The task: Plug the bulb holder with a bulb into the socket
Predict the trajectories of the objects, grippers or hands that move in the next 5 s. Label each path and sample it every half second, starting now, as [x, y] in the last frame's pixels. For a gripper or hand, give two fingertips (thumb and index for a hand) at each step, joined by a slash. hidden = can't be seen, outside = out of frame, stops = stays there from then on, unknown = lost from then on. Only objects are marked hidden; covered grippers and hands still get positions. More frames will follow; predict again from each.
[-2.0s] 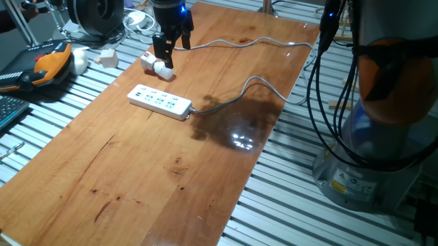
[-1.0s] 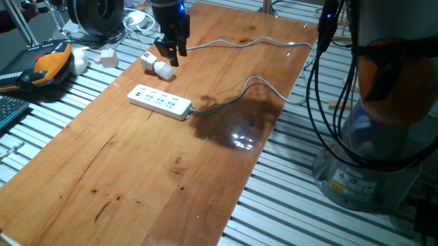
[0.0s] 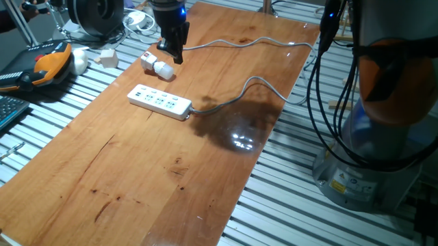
gripper: [178, 61]/[178, 61] [172, 59]/[172, 59] [171, 58]/[171, 58] [170, 60]/[170, 60] [168, 59]/[168, 59] [169, 54]/[169, 54] [171, 53]/[171, 53] [171, 53]/[171, 53] [172, 53]/[172, 53] [170, 52]/[170, 52] [167, 51]/[167, 51]

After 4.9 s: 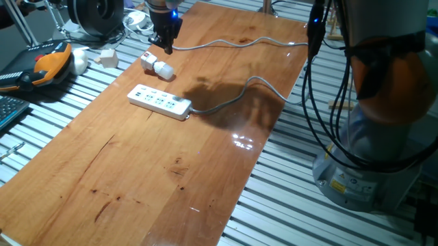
gripper: [168, 52]/[168, 52] [167, 50]/[167, 50] [165, 50]/[165, 50] [161, 48]/[161, 48] [160, 48]/[160, 48] [158, 48]/[158, 48] [158, 48]/[158, 48] [158, 48]/[158, 48] [158, 48]/[158, 48] [154, 46]/[154, 46] [152, 45]/[152, 45]

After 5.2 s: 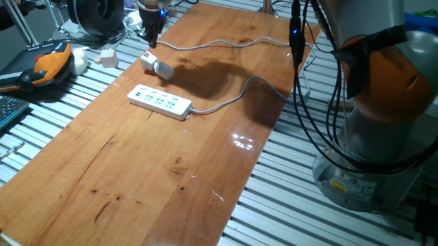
operator's hand: [29, 1]/[35, 6] [30, 1]/[35, 5] [32, 2]/[37, 2] [33, 2]/[38, 1] [33, 3]/[39, 1] [34, 4]/[40, 2] [35, 5]/[42, 3] [36, 7]/[43, 4] stops
gripper: [152, 46]/[152, 46] [149, 47]/[149, 47] [147, 47]/[147, 47] [148, 47]/[148, 47] [145, 50]/[151, 45] [143, 52]/[154, 41] [144, 53]/[155, 43] [144, 56]/[154, 46] [143, 58]/[154, 48] stops

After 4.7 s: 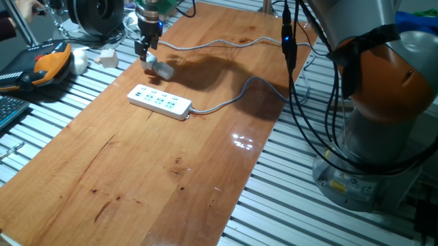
gripper: [142, 59]/[152, 49] [141, 61]/[152, 51] [142, 63]/[152, 52] [142, 64]/[152, 53] [141, 65]/[152, 54] [141, 65]/[152, 55] [141, 65]/[152, 55] stops

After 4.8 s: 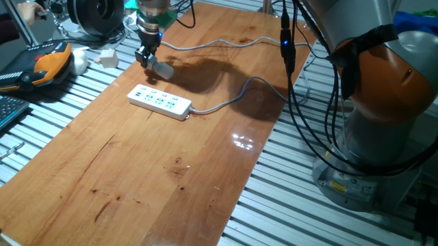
white bulb holder with bulb: [158, 66] [158, 66] [159, 64] [157, 58] [156, 53] [153, 55] [150, 61] stops
operator's hand: [38, 14]/[45, 12] [38, 14]/[45, 11] [38, 13]/[45, 10] [36, 8]/[43, 5] [32, 3]/[38, 1] [27, 4]/[33, 1] [24, 5]/[30, 2] [23, 5]/[30, 2] [24, 5]/[30, 2] stops
gripper: [143, 66]/[150, 58] [143, 66]/[150, 58] [144, 65]/[150, 58] [142, 59]/[149, 53] [140, 53]/[148, 47] [137, 54]/[147, 47] [136, 59]/[147, 53] stops

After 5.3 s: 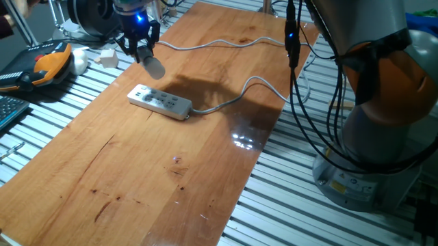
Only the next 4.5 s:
white bulb holder with bulb: [151, 64] [152, 66] [150, 69] [147, 73] [145, 77] [145, 78] [143, 81] [140, 85] [136, 87] [134, 88]
gripper: [137, 60]/[149, 54] [139, 61]/[152, 57] [138, 69]/[151, 65] [136, 72]/[150, 68] [136, 71]/[150, 68] [136, 72]/[150, 69] [136, 73]/[150, 71] [137, 75]/[151, 74] [135, 78]/[149, 79] [136, 78]/[149, 81]

